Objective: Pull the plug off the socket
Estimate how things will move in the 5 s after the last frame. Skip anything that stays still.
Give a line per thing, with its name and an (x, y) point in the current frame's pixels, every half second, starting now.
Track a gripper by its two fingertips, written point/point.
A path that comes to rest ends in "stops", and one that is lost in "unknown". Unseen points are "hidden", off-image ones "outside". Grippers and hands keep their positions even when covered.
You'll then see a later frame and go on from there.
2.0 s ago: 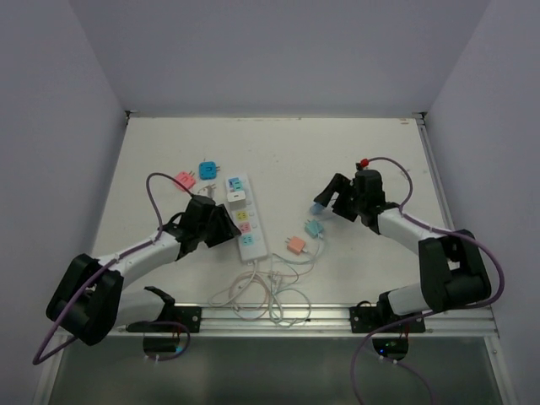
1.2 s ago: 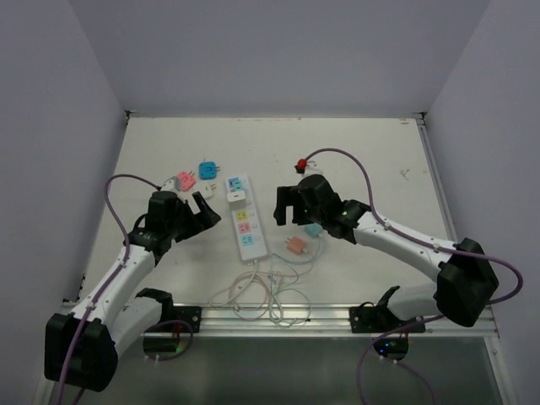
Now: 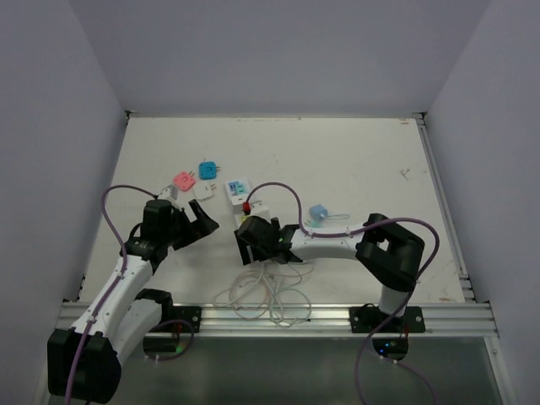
white power strip: (246, 219) (238, 225) (233, 227) (231, 227) (231, 227) (240, 225) (241, 222) (241, 221) (243, 222) (232, 216) (231, 216)
white charger plug: (239, 201) (237, 205) (235, 207) (231, 208) (234, 208) (242, 204) (245, 204) (248, 205) (251, 207) (269, 207) hidden
two-tone teal plug: (240, 189) (235, 193) (232, 196) (229, 197) (231, 197) (244, 193) (247, 191) (250, 191) (252, 191) (237, 187) (237, 187)
robot's left gripper: (196, 236)/(217, 225) (216, 236)/(235, 224) (220, 233)/(235, 221) (226, 234)/(233, 227) (229, 233)/(235, 228) (234, 227)/(240, 223) (238, 224)/(244, 221) (237, 223)/(243, 221) (236, 224)/(243, 221) (225, 218)/(232, 214) (226, 219)/(233, 215)
robot's right gripper: (246, 254)/(268, 246) (237, 259)/(258, 254) (233, 261)/(252, 257) (230, 261)/(249, 258) (233, 260)/(252, 257) (249, 217)/(270, 220) (243, 199)/(263, 207) (241, 202)/(252, 208) (246, 203)/(256, 209) (260, 203)/(272, 208) (298, 175)/(314, 176)

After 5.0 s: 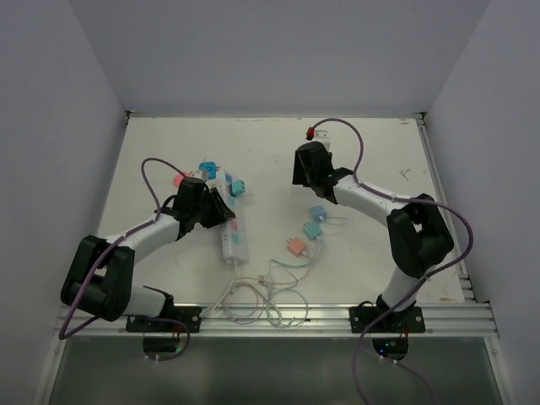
white power strip: (231, 216) (235, 220) (237, 222) (238, 223) (239, 224) (239, 224) (241, 225) (241, 225) (235, 220) (238, 214) (248, 201)
two-tone teal plug: (237, 187) (242, 190) (245, 193) (246, 194) (247, 195) (248, 196) (250, 197) (257, 195) (264, 188) (288, 199) (305, 201)
robot's left gripper: (227, 219)/(234, 215) (230, 222)/(237, 219) (232, 224)/(239, 221) (234, 226)/(240, 223) (234, 226)/(240, 224) (234, 226)/(240, 224) (234, 228)/(241, 225) (237, 228)/(243, 225) (228, 223)/(234, 219) (231, 219)/(237, 215) (242, 205)/(248, 201)
robot's right gripper: (299, 175)/(315, 175) (302, 185)/(317, 185) (298, 196)/(321, 197) (279, 183)/(302, 185) (247, 188)/(265, 193) (243, 198)/(248, 200) (249, 200)/(254, 202) (253, 200)/(258, 202) (259, 190)/(264, 192) (283, 200)/(288, 203) (300, 201)/(308, 205)

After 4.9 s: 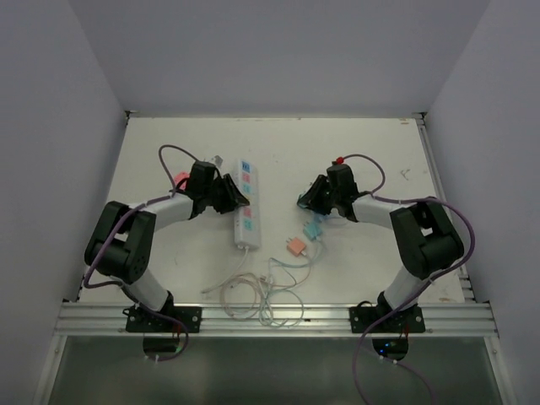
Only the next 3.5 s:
white power strip: (246, 203) (262, 185) stops
light blue charger with cable: (321, 215) (330, 218) stops
robot's left gripper: (241, 206)/(247, 203) (259, 180)/(265, 178) (258, 184)/(274, 178) (227, 170)/(252, 166) (123, 142)/(161, 135) (37, 188)/(78, 171) (52, 196)/(91, 179) (58, 193)/(97, 176)
robot's right gripper: (300, 201)/(306, 205) (301, 187)/(319, 195) (317, 189)/(340, 194) (348, 183)/(379, 187) (405, 179)/(444, 187) (438, 195)/(482, 203) (441, 198)/(485, 206) (431, 194)/(474, 200)

